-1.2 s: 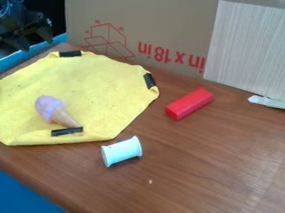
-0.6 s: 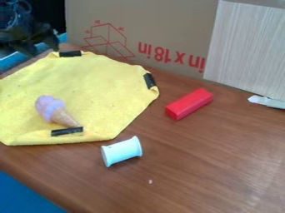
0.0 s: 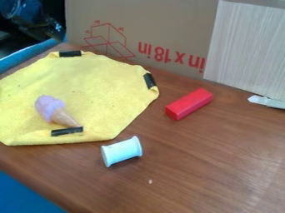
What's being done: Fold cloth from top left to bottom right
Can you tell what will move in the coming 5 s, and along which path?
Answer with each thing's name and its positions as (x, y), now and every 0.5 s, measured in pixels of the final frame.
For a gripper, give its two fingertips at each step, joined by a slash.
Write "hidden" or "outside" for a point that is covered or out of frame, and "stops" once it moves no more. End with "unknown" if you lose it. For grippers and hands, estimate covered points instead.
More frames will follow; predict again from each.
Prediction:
black robot gripper: (60, 42)/(64, 38) (58, 38)/(62, 33) (61, 41)/(64, 36) (64, 48)/(67, 44) (68, 55)/(71, 50) (67, 55)/(70, 50) (63, 53)/(66, 48) (59, 52)/(62, 47) (55, 54)/(59, 49) (53, 61)/(56, 54) (51, 68)/(53, 60)

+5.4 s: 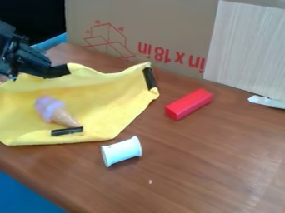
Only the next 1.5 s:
yellow cloth: (71, 104) (73, 109) (74, 111) (75, 112)
black robot gripper: (49, 74)/(51, 65) (51, 90)/(54, 80) (43, 86)/(48, 72) (32, 77)/(40, 58)

